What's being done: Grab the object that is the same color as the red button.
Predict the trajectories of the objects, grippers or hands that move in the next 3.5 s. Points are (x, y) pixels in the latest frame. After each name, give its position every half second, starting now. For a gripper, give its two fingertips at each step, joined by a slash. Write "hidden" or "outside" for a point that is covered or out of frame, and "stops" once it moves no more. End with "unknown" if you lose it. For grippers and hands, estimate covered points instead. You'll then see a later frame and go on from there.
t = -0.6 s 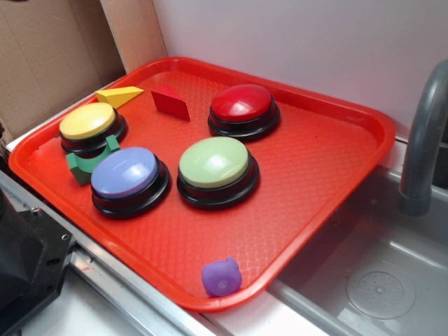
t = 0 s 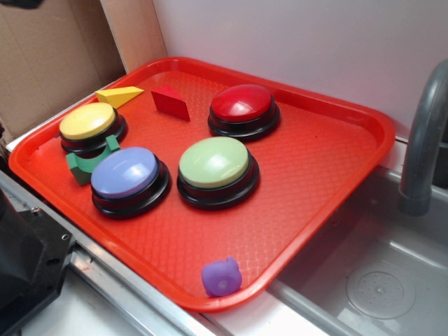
red triangular block: (170, 102) (170, 102) (170, 102) (170, 102) (170, 102) (170, 103) (172, 104) (157, 83)
robot's right gripper: outside (58, 12)/(111, 15) (93, 39)/(144, 31) (119, 77)/(165, 67) (142, 89)/(186, 79) (156, 96)/(197, 84) (162, 98)/(191, 88) (147, 58)/(177, 54)

